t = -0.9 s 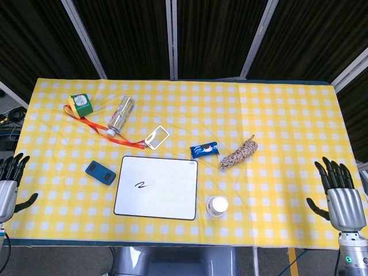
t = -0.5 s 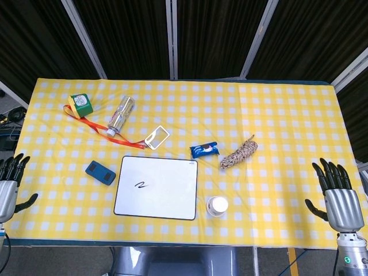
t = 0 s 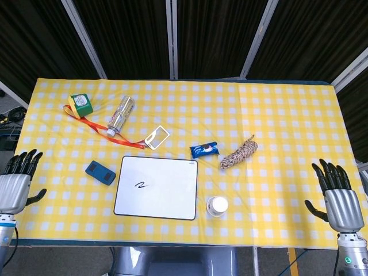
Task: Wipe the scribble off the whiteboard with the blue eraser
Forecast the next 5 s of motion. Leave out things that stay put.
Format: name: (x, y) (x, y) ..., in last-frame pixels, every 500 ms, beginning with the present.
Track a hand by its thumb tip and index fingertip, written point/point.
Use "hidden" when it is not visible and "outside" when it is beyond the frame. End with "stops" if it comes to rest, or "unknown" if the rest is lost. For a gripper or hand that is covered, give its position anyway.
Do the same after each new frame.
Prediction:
blue eraser: (101, 173) (101, 173) (101, 173) (101, 173) (104, 170) (122, 169) (148, 181) (160, 189) (147, 183) (141, 183) (156, 198)
left robot hand: (45, 190)/(42, 153) (71, 183)/(81, 156) (87, 182)/(99, 159) (97, 181)/(109, 162) (103, 178)/(112, 161) (120, 178)/(129, 162) (146, 188)/(155, 173) (158, 196)/(168, 181) (145, 191)/(155, 176) (140, 190)/(148, 175) (154, 206)/(163, 191)
right robot hand: (306, 201)/(313, 164) (307, 201)/(315, 163) (308, 200)/(317, 162) stops

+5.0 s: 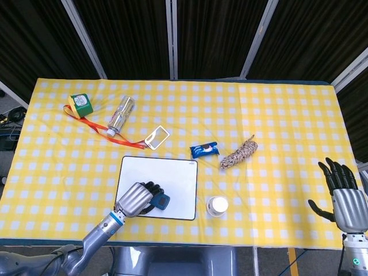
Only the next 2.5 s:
blue eraser: (156, 198) (137, 187) (109, 170) (89, 166) (96, 171) (97, 174)
left robot hand: (154, 206)/(163, 191) (136, 195)/(143, 179) (109, 178)/(114, 161) (90, 174)/(94, 157) (92, 183)/(96, 156) (82, 188)/(84, 154)
right robot hand: (309, 201)/(319, 162) (308, 201)/(317, 163) (307, 201)/(315, 164) (306, 202)/(314, 165) stops

